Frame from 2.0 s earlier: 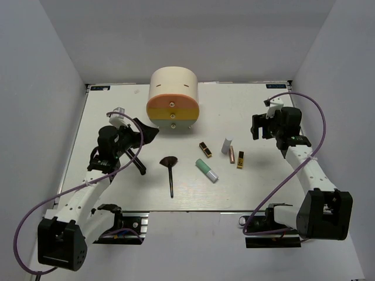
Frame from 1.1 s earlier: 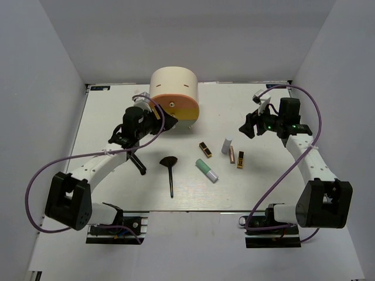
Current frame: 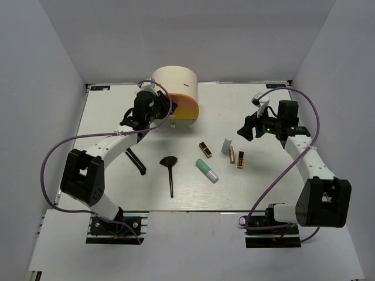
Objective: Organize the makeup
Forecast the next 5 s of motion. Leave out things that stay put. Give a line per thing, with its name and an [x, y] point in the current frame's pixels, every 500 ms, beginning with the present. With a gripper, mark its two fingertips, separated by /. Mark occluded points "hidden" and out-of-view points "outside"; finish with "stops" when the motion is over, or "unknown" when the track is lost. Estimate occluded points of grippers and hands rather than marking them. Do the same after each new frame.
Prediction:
orange arched drawer: [173, 101] [172, 104] [171, 109] stops
pale lavender tube: [226, 146] [226, 146] [226, 146] [226, 146] [226, 146] [226, 146] [226, 145] [225, 145] [224, 145] [224, 143] [217, 110]
robot's left gripper: [172, 106]/[175, 104] [170, 110]/[174, 109] [170, 118]/[173, 117] [164, 119]/[177, 115] [160, 123]/[172, 120] [152, 131]/[165, 128] [150, 134]/[163, 131] [150, 135]/[163, 132] stops
robot's right gripper: [238, 131]/[247, 124] [238, 132]/[247, 124] [237, 132]/[246, 124] [233, 139]/[242, 127] [229, 147]/[235, 133] [226, 148]/[230, 132] [226, 142]/[227, 128] [226, 151]/[225, 138] [224, 149]/[223, 139] [223, 146]/[223, 141] [217, 110]/[219, 104]

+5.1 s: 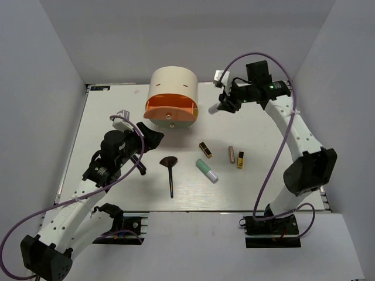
pale lavender tube: [217, 107] [197, 94] [178, 98] [170, 97] [172, 102] [175, 107] [177, 109] hidden hidden hidden hidden
robot's left gripper: [150, 137]/[163, 134] [150, 138]/[162, 134] [150, 139]/[162, 135] [150, 139]/[162, 135] [150, 139]/[162, 135] [151, 139]/[163, 135] [163, 139]/[174, 136] [194, 148]/[206, 149] [203, 162]/[218, 160] [204, 165]/[218, 161] [204, 169]/[217, 164]
robot's right gripper: [217, 108]/[219, 101] [200, 94]/[201, 86] [180, 98]/[179, 92] [172, 98]/[172, 91] [169, 99]/[169, 93] [169, 104]/[171, 93] [174, 94]/[176, 86] [212, 82]/[212, 82] [237, 111]/[238, 110] [242, 119]/[243, 119] [244, 120]/[245, 120]

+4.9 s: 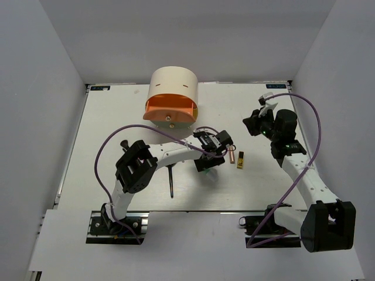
green tube with pale cap: [207, 170] [207, 170] [207, 171] [209, 162] [204, 125] [189, 97] hidden hidden hidden [172, 101] hidden
robot's left gripper: [204, 169]/[217, 164] [204, 171]/[215, 167] [203, 175]/[213, 172] [209, 170]/[215, 169] [204, 135]/[212, 138] [180, 93]/[187, 98] [173, 88]/[177, 94] [170, 103]/[173, 110] [166, 98]/[169, 105] [163, 91]/[170, 105] [161, 88]/[170, 103]

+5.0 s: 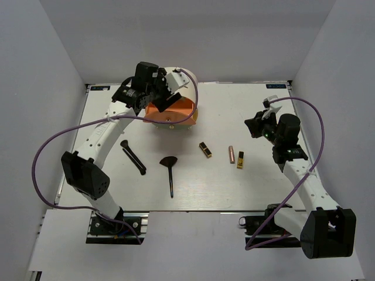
orange arched drawer: [170, 112] [170, 112] [170, 112] [170, 112] [170, 111] [171, 108] [173, 104] [176, 98] stops
green tube with pale cap: hidden [168, 98] [169, 108] [169, 109] [169, 109] [170, 104] hidden hidden hidden hidden hidden
robot's left gripper: [160, 86]/[170, 101] [156, 77]/[156, 77] [165, 131]/[165, 131] [158, 134]/[158, 134] [159, 123]/[159, 123] [166, 118]/[166, 118] [169, 109]/[169, 109] [171, 102]/[171, 102] [162, 114]/[172, 111] [170, 118]/[177, 115] [171, 114]/[178, 111]

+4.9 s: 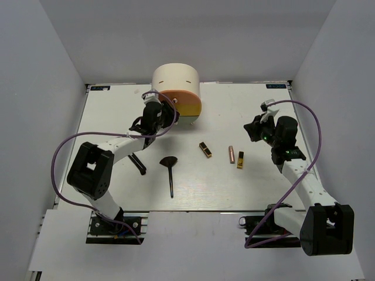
black and gold lipstick: [205, 150] [205, 150] [205, 150] [205, 150] [205, 150] [205, 150] [205, 150] [205, 150] [204, 151] [195, 129] [186, 107]
robot's left gripper: [171, 116]/[178, 113] [173, 113]/[178, 110] [174, 113]/[177, 111] [172, 122]/[175, 120] [168, 129]/[178, 124] [157, 130]/[169, 123] [142, 161]/[154, 151] [136, 167]/[147, 156] [137, 164]/[149, 154] [142, 161]/[153, 152] [143, 160]/[155, 151]
robot's right gripper: [245, 125]/[245, 125] [245, 126]/[245, 126] [246, 126]/[246, 126] [245, 125]/[245, 125] [237, 130]/[241, 128] [224, 151]/[228, 143] [207, 154]/[215, 147] [202, 150]/[207, 147] [205, 155]/[207, 151] [192, 127]/[193, 122] [184, 107]/[186, 103]

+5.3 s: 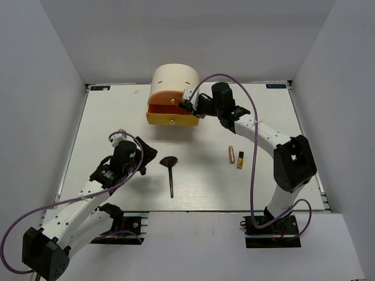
rose-gold lipstick tube: [231, 155] [231, 155] [231, 155] [231, 155] [231, 155] [228, 155] [219, 152] [205, 137] [177, 115] [166, 104] [166, 104]
robot's left gripper: [144, 160]/[156, 151] [157, 148]/[166, 144] [215, 136]/[215, 136] [223, 144]/[236, 145] [225, 149]/[236, 151] [224, 152]/[231, 153] [214, 158]/[217, 159] [204, 129]/[208, 128] [172, 115]/[175, 111] [163, 99]/[163, 95] [165, 105]/[165, 101]
robot's right gripper: [184, 109]/[185, 105] [184, 104]/[185, 103] [246, 105]/[249, 104] [257, 128]/[261, 128] [256, 129]/[260, 129] [255, 129]/[259, 129] [254, 130]/[257, 131] stops

